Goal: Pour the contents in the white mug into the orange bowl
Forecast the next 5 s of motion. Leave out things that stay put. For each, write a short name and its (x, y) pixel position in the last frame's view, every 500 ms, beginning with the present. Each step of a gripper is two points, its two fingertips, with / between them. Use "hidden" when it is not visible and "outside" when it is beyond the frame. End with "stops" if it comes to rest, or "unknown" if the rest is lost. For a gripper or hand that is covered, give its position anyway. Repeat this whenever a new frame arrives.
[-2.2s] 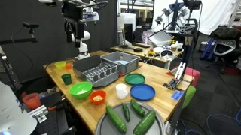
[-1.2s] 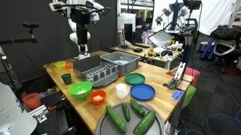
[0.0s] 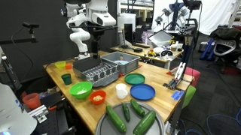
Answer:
gripper: (97, 58)/(98, 50) (108, 72)/(114, 63) (112, 84)/(120, 75) (112, 83)/(120, 74) (115, 86)/(124, 77) (123, 93)/(133, 86) (126, 97)/(136, 91) (126, 97)/(136, 90) (124, 98)/(133, 91) (125, 96)/(130, 93) (128, 95)/(129, 94)

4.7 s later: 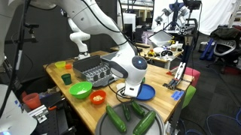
white mug: (122, 90) (124, 88) (122, 87) (118, 89) (113, 92) (108, 94) (101, 96) (96, 96) stops
gripper: (127, 96)/(129, 94) (128, 94)/(129, 94) (126, 95)/(127, 94) (123, 93)/(124, 92) (115, 97)/(117, 97) (112, 98)/(113, 97) (106, 98)/(108, 98) (101, 97)/(102, 97) stops

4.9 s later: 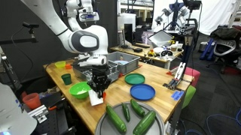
white mug: (96, 97) (92, 93) (92, 94) (94, 93) (95, 93) (94, 93) (92, 93) (92, 93) (93, 94) stops
gripper: (100, 97)/(102, 97) (97, 91)/(98, 91) (96, 92)/(98, 91) (98, 93)/(100, 93) (100, 91)/(101, 91) (99, 91)/(100, 91) (96, 91)/(98, 91) (96, 90)/(97, 90) (97, 90)/(98, 90) (96, 90)/(97, 90) (98, 91)/(99, 91)

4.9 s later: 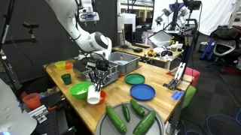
gripper: (97, 91)/(99, 91) (97, 90)/(99, 90) (97, 89)/(99, 90) (97, 89)/(99, 90) (97, 88)/(98, 88) (97, 87)/(99, 88) (97, 87)/(99, 88) (98, 86)/(99, 87) (98, 87)/(99, 87) (99, 85)/(100, 86) (100, 84)/(101, 85)

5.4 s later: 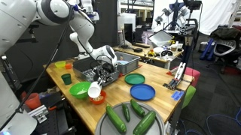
white mug: (95, 90) (95, 89) (94, 88) (95, 88) (95, 87) (96, 87) (97, 88) (100, 89) (104, 89) (113, 83) (120, 78)
gripper: (100, 84)/(101, 85) (100, 83)/(101, 84) (99, 82)/(101, 83) (100, 81)/(101, 82) (100, 81)/(101, 82) (101, 81)/(102, 82) (103, 81)/(104, 82) (105, 84)/(106, 85) (108, 86)/(109, 86) (116, 82)/(117, 82) (124, 77)/(125, 76)

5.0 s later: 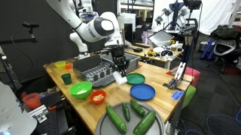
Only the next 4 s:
white mug: (120, 78) (120, 78) (119, 75) (118, 76) (117, 82) (114, 85) stops
gripper: (124, 77)/(125, 76) (124, 77)/(125, 76) (124, 73)/(124, 72) (124, 77)/(124, 77) (122, 84)/(123, 84) (118, 89)/(119, 89) (118, 90)/(120, 88) (119, 89)/(126, 84) (120, 89)/(129, 84)

